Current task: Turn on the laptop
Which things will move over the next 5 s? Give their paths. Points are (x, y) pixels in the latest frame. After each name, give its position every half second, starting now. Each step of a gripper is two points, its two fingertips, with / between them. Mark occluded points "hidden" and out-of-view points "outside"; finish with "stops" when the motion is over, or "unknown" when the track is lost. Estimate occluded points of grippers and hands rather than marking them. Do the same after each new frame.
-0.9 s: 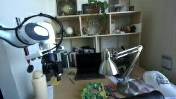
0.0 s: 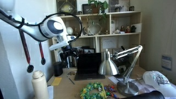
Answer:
gripper: (78, 62)/(68, 64) (86, 57)/(79, 59) (86, 61)/(79, 62) (88, 63)/(83, 65) (88, 66)/(86, 67) (88, 70)/(88, 70) (89, 72)/(88, 72) (89, 72)/(88, 72) (89, 70)/(89, 70) (90, 63)/(90, 63) (88, 57)/(88, 57)

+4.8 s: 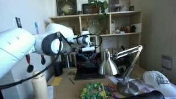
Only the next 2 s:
gripper: (89, 59)/(89, 59) (87, 54)/(86, 54) (81, 52)/(81, 52) (75, 56)/(74, 56) (67, 65)/(67, 65)

